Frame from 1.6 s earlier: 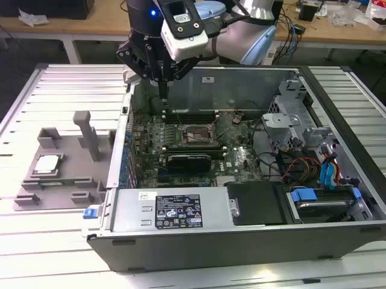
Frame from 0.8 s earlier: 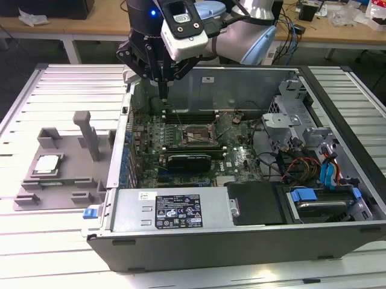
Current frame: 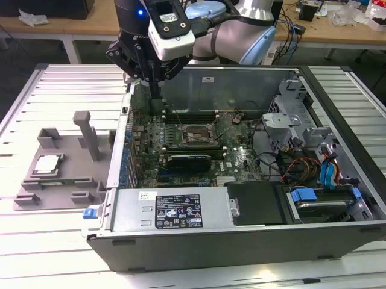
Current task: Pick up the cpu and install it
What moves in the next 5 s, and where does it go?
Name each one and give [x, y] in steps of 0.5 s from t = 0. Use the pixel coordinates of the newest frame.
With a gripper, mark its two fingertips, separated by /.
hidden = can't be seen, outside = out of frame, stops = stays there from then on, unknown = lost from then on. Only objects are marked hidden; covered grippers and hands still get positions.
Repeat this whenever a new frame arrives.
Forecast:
gripper: [157, 100]/[157, 100] [153, 100]/[152, 100] [149, 100]/[149, 100] [147, 100]/[146, 100] [145, 100]/[145, 100] [142, 100]/[142, 100] [137, 100]/[137, 100] [131, 100]/[130, 100] [126, 100]/[126, 100] [121, 100]/[121, 100] [115, 100]/[114, 100]

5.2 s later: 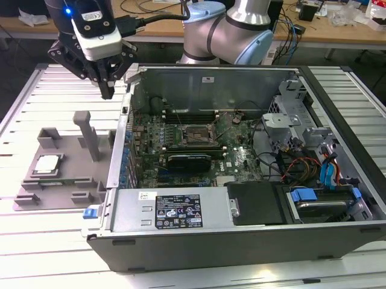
gripper: [113, 100]/[112, 100] [106, 100]/[105, 100] [99, 101]/[98, 101] [93, 101]/[93, 101] [87, 101]/[87, 101] [79, 102]/[78, 102] [71, 105]/[71, 105] [61, 109]/[60, 109] [57, 112]/[56, 112] [52, 117]/[51, 117] [50, 122]/[49, 122]

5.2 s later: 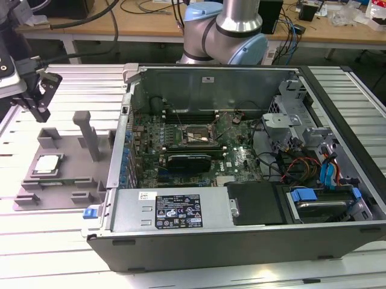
gripper: [49, 123]/[49, 123] [48, 125]/[48, 125] [48, 126]/[48, 126] [48, 126]/[48, 126] [48, 126]/[48, 126] [44, 127]/[44, 127] [40, 129]/[40, 129] [36, 131]/[35, 131] [31, 132]/[30, 132] [24, 134]/[24, 134] [23, 136]/[22, 136]

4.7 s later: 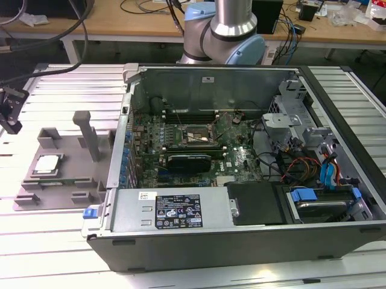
gripper: [22, 134]/[22, 134] [24, 137]/[23, 137] [29, 141]/[28, 141] [31, 143]/[31, 143] [36, 145]/[35, 145] [38, 146]/[38, 146] [43, 151]/[42, 151] [45, 154]/[45, 154] [48, 158]/[47, 158] [50, 158]/[46, 158] [58, 158]/[36, 157]

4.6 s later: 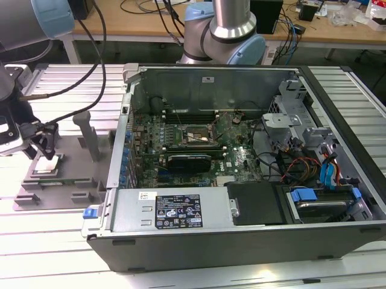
gripper: [51, 158]/[44, 158] [60, 158]/[34, 157] [63, 162]/[39, 161] [65, 164]/[41, 163] stops

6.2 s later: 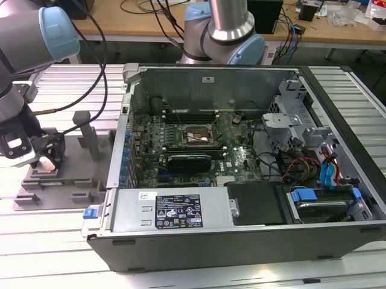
silver square CPU: [47, 164] [45, 159] [42, 155] [40, 151] [39, 149] [37, 146] [34, 141] [30, 134] [26, 127] [22, 120] [20, 116]
gripper: [62, 166]/[43, 166] [62, 165]/[42, 165] [57, 157]/[37, 158] [56, 154]/[35, 155] [56, 153]/[35, 153] [55, 150]/[34, 151] [52, 145]/[30, 146] [50, 141]/[28, 142] [46, 135]/[24, 135] [43, 128]/[20, 129] [38, 119]/[14, 119]

